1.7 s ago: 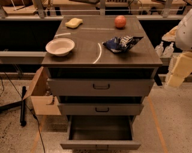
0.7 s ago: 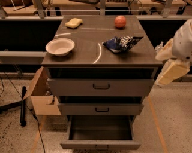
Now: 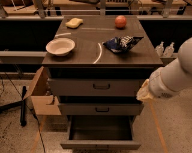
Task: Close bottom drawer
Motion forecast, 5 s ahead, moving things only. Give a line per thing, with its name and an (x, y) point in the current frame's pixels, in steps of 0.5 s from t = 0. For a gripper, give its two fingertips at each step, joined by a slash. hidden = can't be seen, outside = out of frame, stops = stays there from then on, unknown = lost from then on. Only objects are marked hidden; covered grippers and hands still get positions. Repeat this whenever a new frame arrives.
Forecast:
robot gripper with yellow fingers: (137, 96)/(139, 99) (132, 101)/(133, 104) (126, 106)/(127, 110) (124, 116)/(124, 119) (121, 125)/(122, 129) (119, 132)/(120, 135) (119, 133)/(119, 136) (118, 134)/(119, 137) (118, 135)/(119, 138) (118, 136)/(118, 139) (117, 137)/(118, 140)

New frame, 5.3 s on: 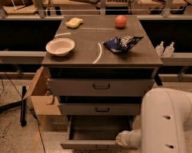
gray drawer with black handle: (100, 134) (100, 134) (100, 134) (100, 134) (100, 134) (100, 134) (100, 134) (100, 131) (100, 128) (100, 124) (100, 121)
robot gripper with yellow fingers: (116, 138)/(117, 141) (116, 141)/(116, 144) (115, 145)/(116, 147) (116, 149)/(117, 151) (116, 152)/(117, 152) (116, 151)/(117, 152) (116, 148)/(117, 150) (117, 143)/(117, 146) (117, 140)/(118, 142) (117, 134)/(117, 136) (116, 129)/(117, 132)

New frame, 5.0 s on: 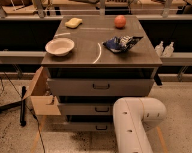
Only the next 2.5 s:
robot gripper with yellow fingers: (116, 129)/(117, 132) (116, 126)/(117, 129) (116, 125)/(117, 128) (117, 125)/(117, 127) (118, 128)/(118, 131) (118, 131)/(119, 134)

